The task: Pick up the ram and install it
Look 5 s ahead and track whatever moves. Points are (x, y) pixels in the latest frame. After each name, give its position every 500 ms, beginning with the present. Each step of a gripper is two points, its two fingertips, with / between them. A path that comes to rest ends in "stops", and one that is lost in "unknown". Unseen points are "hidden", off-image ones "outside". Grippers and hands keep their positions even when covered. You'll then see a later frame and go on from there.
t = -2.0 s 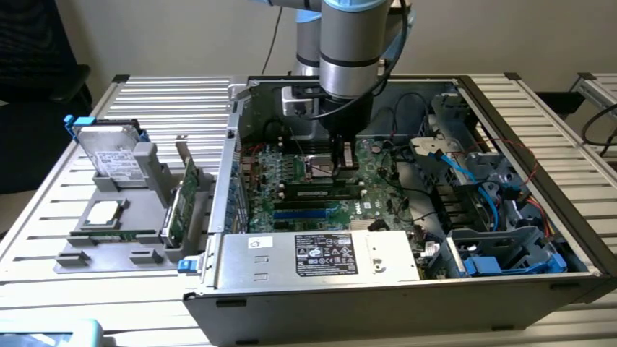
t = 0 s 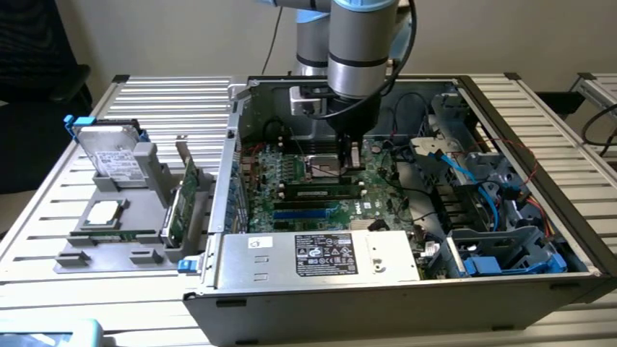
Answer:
gripper: (344, 184)/(344, 184) (345, 184)/(345, 185) (346, 186)/(346, 186) (348, 186)/(348, 186) (347, 186)/(347, 186) (347, 186)/(347, 186) (347, 187)/(347, 187) (347, 187)/(347, 188) (347, 185)/(347, 185) (340, 183)/(340, 183) (329, 182)/(329, 183)

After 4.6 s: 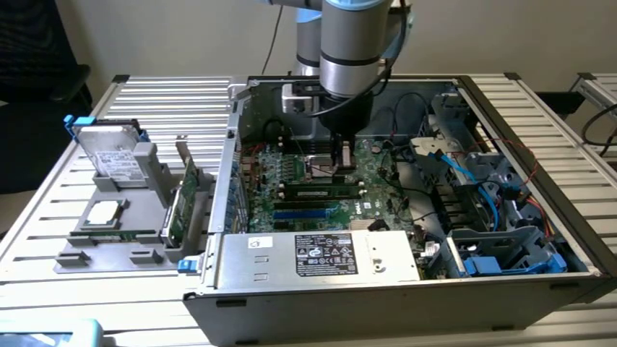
gripper: (338, 182)/(338, 183) (327, 183)/(327, 183) (317, 183)/(317, 183) (308, 183)/(308, 183) (307, 183)/(307, 183) (304, 183)/(304, 184) (303, 185)/(303, 186) stops

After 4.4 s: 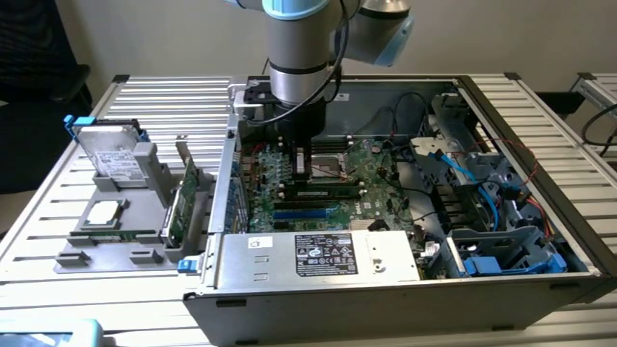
gripper: (300, 188)/(300, 188) (300, 189)/(300, 189) (300, 189)/(300, 190) (301, 185)/(301, 185) (308, 181)/(308, 181) (318, 179)/(318, 180) (325, 179)/(325, 179) stops

